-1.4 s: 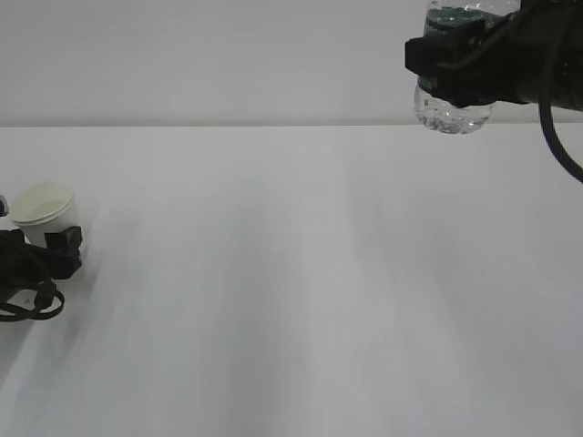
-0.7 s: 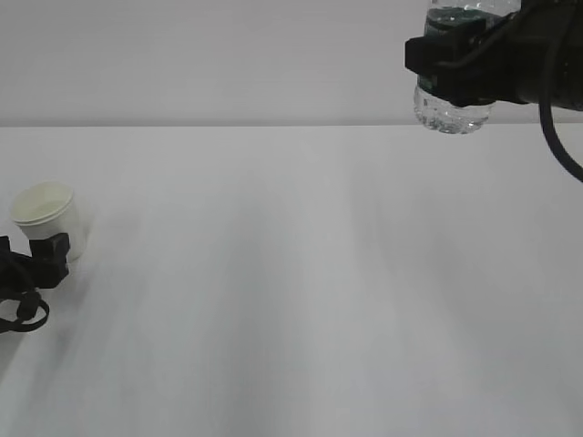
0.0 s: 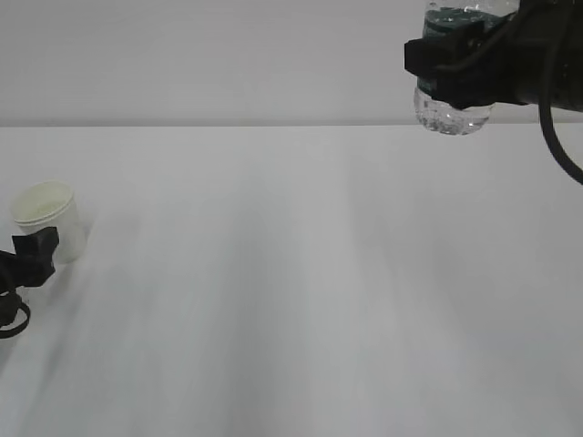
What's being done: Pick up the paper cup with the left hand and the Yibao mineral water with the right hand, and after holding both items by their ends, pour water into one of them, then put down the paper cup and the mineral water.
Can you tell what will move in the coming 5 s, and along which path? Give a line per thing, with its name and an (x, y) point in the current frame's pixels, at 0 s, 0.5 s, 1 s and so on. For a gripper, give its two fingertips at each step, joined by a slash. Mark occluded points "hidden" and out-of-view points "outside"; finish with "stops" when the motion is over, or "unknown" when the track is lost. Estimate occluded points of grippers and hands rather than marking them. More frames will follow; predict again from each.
clear water bottle with green label: (466, 37) (466, 38) (466, 39) (470, 42) (484, 44) (504, 49) (524, 66) (542, 81) (550, 87) (569, 119) (581, 127)
robot's left gripper: outside/(49, 234) outside/(40, 200) outside/(44, 188) (2, 177)/(52, 179) (9, 179)/(56, 180) stops
robot's right gripper: (413, 58)/(450, 45) (413, 60)/(449, 46) (412, 60)/(449, 45) (417, 64)/(454, 50) (424, 71)/(461, 55) (467, 55)/(506, 45) (485, 78)/(522, 66) (490, 101)/(528, 90) (498, 108)/(537, 99) (524, 141)/(565, 133) (553, 141)/outside

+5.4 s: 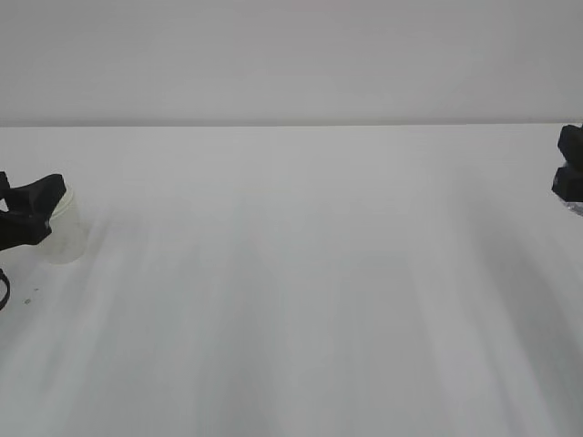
clear water bottle with green label: (581, 127) (581, 143) (581, 151) (569, 148) (558, 150) (548, 157) (538, 168) (533, 173) (526, 157) (514, 175) (505, 186)
robot's right gripper: (567, 140)/outside (550, 157)/outside (539, 167)/(581, 161) (530, 161)/(570, 155) (520, 166)/(559, 162) (509, 172)/(547, 169) (500, 183)/(537, 180) (496, 190)/(531, 187) (490, 171)/(525, 168) (480, 182)/(514, 179) (473, 202)/(505, 199)

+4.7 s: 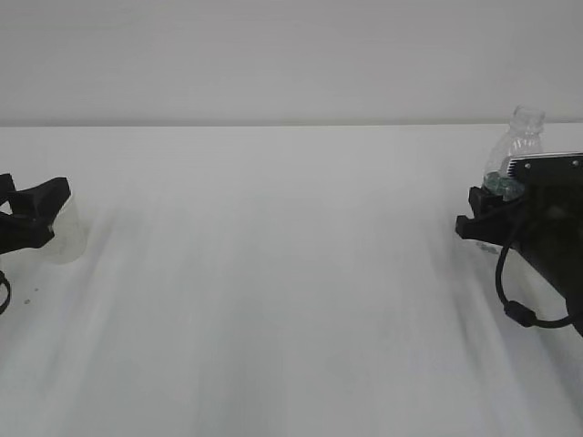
clear water bottle with green label: (508, 183) (502, 189) (498, 193) (498, 192) (495, 193) (495, 198) (493, 202) (491, 204) stops
robot's right gripper: (476, 197)/(509, 194) (469, 204)/(501, 201) (467, 204)/(498, 201) (467, 204)/(499, 200) (463, 204)/(499, 200) (461, 210)/(502, 205) (466, 210)/(507, 205) (461, 212)/(502, 207) (448, 212)/(500, 204) (454, 216)/(508, 209) (463, 226)/(518, 220)

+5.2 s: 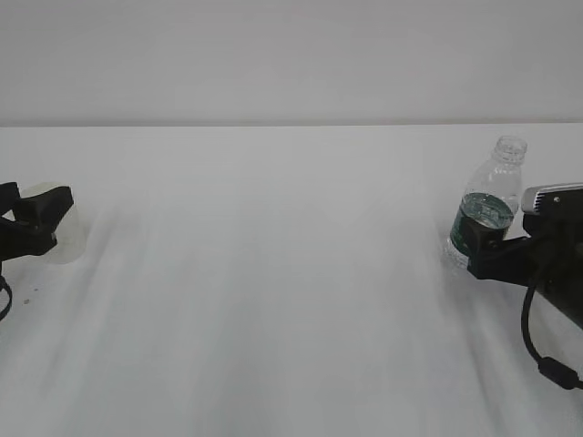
robot's left gripper: (21, 191)/(64, 194) (21, 193)/(64, 195) (9, 186)/(53, 188) outside/(28, 177) outside/(3, 151) outside outside outside outside outside outside
robot's right gripper: (468, 228)/(524, 221) (478, 230)/(535, 223) (485, 221)/(542, 214) (491, 212)/(549, 205) (494, 208)/(552, 202) (503, 191)/(563, 185) (515, 179)/(576, 173) (525, 152)/outside (532, 146)/outside (544, 124)/outside (561, 114)/outside

